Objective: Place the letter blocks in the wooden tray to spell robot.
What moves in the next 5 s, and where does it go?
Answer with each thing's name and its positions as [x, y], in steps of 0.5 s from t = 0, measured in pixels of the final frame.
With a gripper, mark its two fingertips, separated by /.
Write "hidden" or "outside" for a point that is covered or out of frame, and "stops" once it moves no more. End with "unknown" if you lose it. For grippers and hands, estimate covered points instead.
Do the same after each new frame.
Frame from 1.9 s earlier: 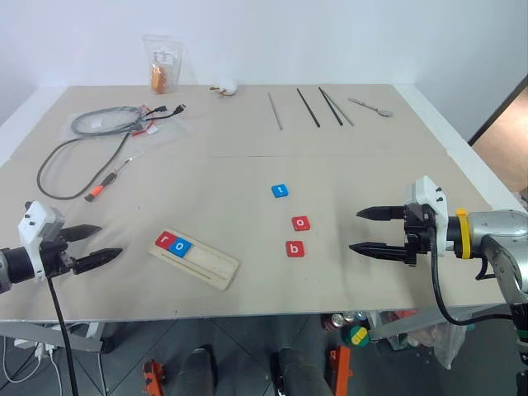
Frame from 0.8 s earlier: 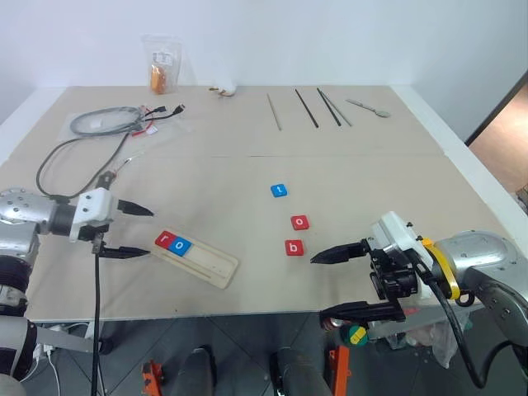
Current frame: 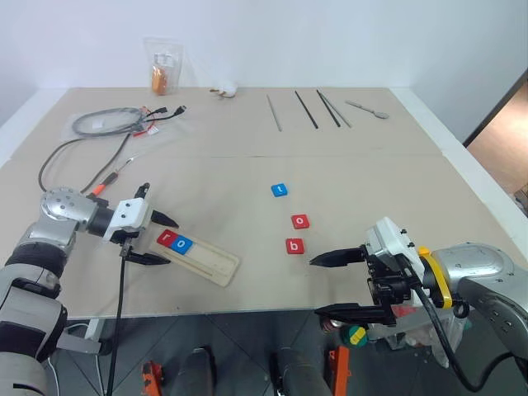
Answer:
wooden tray: [196, 257] [199, 252] [204, 245] [209, 238] [214, 230] [220, 222] [231, 223] [231, 220] [234, 221] [237, 222] [232, 223]
red letter r block: [167, 238] [172, 234] [176, 230] [180, 227] [186, 223] [191, 219] [202, 218] [202, 217] [206, 217] [208, 217] [204, 218]
blue letter o block: [182, 245] [185, 241] [190, 235] [196, 230] [202, 224] [208, 219] [218, 218] [219, 217] [222, 217] [224, 218] [219, 219]
left gripper: [179, 227]/[171, 262] [182, 223]/[174, 257] [185, 219]/[179, 251] [187, 216]/[183, 246] [189, 213]/[187, 242] [192, 210]/[192, 237] [203, 207]/[202, 235] [204, 206]/[204, 233] [209, 205]/[208, 234] [198, 187]/[199, 219] [203, 198]/[199, 237]
right gripper: [309, 263]/[314, 311] [307, 264]/[311, 312] [306, 265]/[312, 316] [307, 262]/[313, 314] [304, 260]/[310, 313] [302, 259]/[308, 312] [302, 256]/[304, 308] [301, 257]/[304, 308] [302, 258]/[304, 309] [308, 245]/[308, 292] [317, 227]/[307, 261]

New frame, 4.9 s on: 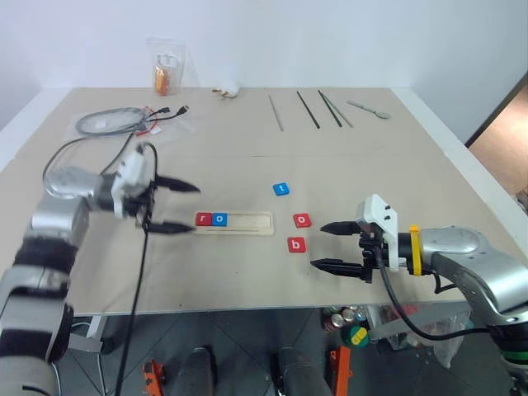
red letter b block: [296, 244] [294, 242] [292, 242] [290, 241] [260, 223] [238, 213] [234, 217] [231, 218] stops
left gripper: [200, 191]/[196, 229] [214, 228]/[212, 271] [204, 218]/[210, 258] [193, 213]/[204, 248] [178, 211]/[193, 243] [169, 209]/[186, 239] [169, 208]/[186, 237] [171, 208]/[189, 236] [173, 208]/[191, 237] [176, 208]/[194, 237] [186, 210]/[202, 240]
right gripper: [320, 229]/[310, 262] [303, 223]/[295, 253] [296, 229]/[291, 252] [293, 233]/[288, 250] [263, 216]/[260, 231] [242, 205]/[238, 221] [238, 208]/[235, 224] [234, 210]/[231, 226] [231, 207]/[228, 228] [235, 189]/[231, 218] [256, 179]/[251, 199]

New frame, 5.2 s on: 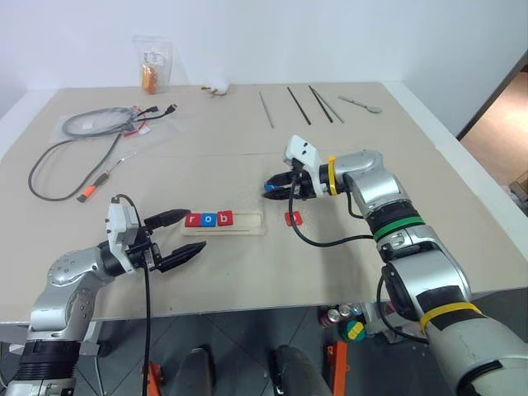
red letter o block: [294, 219] [295, 219] [295, 219] [295, 219] [295, 219] [294, 217] [294, 217] [284, 213] [265, 205] [247, 221] [243, 218]
left gripper: [191, 211]/[206, 242] [185, 212]/[201, 243] [185, 211]/[201, 241] [185, 211]/[201, 241] [205, 209]/[219, 243] [210, 210]/[223, 245] [205, 210]/[218, 244] [202, 209]/[215, 243] [195, 210]/[209, 243] [190, 213]/[206, 245] [192, 214]/[208, 245]
right gripper: [266, 182]/[262, 195] [237, 201]/[235, 206] [233, 205]/[232, 210] [233, 202]/[232, 207] [299, 175]/[290, 199] [311, 202]/[302, 225] [300, 203]/[292, 226] [290, 205]/[284, 221] [272, 198]/[267, 213] [252, 213]/[250, 229] [249, 209]/[246, 225]

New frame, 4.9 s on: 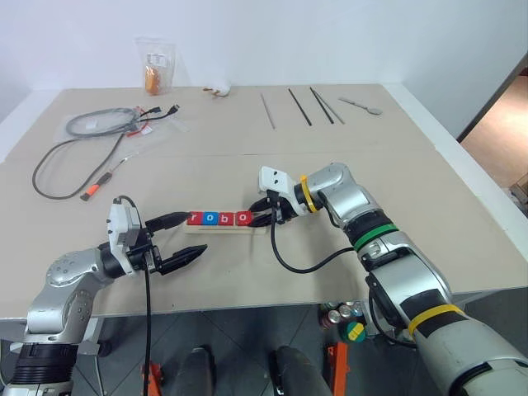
left gripper: [191, 214]/[207, 245] [195, 213]/[210, 243] [195, 213]/[211, 243] [196, 212]/[212, 243] [196, 212]/[213, 243] [196, 212]/[213, 243] [196, 212]/[213, 243] [196, 212]/[213, 243] [200, 207]/[215, 240] stops
right gripper: [249, 210]/[247, 225] [247, 209]/[245, 224] [247, 203]/[245, 219] [248, 197]/[246, 213] [246, 198]/[244, 209] [241, 210]/[239, 216] [239, 216]/[237, 220] [253, 196]/[251, 200] [282, 175]/[272, 192] [294, 176]/[279, 197] [289, 178]/[274, 197]

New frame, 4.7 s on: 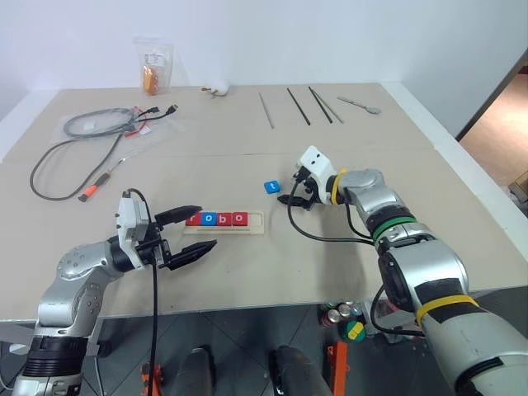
blue letter t block: [272, 186] [271, 186] [270, 186] [274, 189] [297, 205] [302, 212] [316, 206] [315, 204] hidden hidden [322, 200]
left gripper: [202, 208]/[217, 241] [201, 205]/[217, 237] [199, 203]/[216, 234] [198, 201]/[217, 231] [203, 198]/[221, 230] [214, 197]/[230, 229] [222, 197]/[235, 228] stops
right gripper: [293, 177]/[276, 198] [286, 179]/[273, 196] [279, 181]/[269, 194] [280, 186]/[272, 196] [303, 203]/[295, 213] [308, 212]/[298, 220] [321, 206]/[309, 212] [323, 201]/[306, 204] [325, 192]/[297, 195] [303, 178]/[275, 189] [350, 162]/[323, 184]

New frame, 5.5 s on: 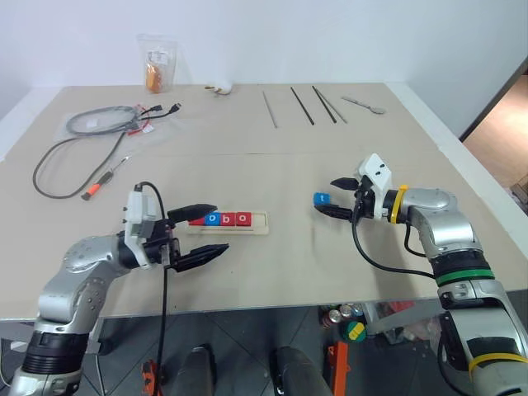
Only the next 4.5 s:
blue letter t block: [322, 199] [322, 199] [320, 198] [306, 200] [280, 203] [260, 211] [264, 218] [260, 218] [257, 218] [257, 221]
left gripper: [217, 207]/[229, 245] [205, 211]/[219, 247] [200, 207]/[217, 241] [197, 203]/[217, 234] [194, 201]/[216, 230] [194, 201]/[216, 230] [193, 201]/[217, 230] [195, 201]/[220, 229] [200, 203]/[224, 231] [202, 201]/[226, 230]
right gripper: [330, 183]/[314, 206] [327, 192]/[311, 214] [326, 195]/[312, 210] [312, 197]/[302, 209] [287, 198]/[280, 212] [266, 203]/[262, 219] [269, 210]/[267, 226] [265, 209]/[263, 225] [260, 208]/[260, 226] [256, 202]/[258, 233]

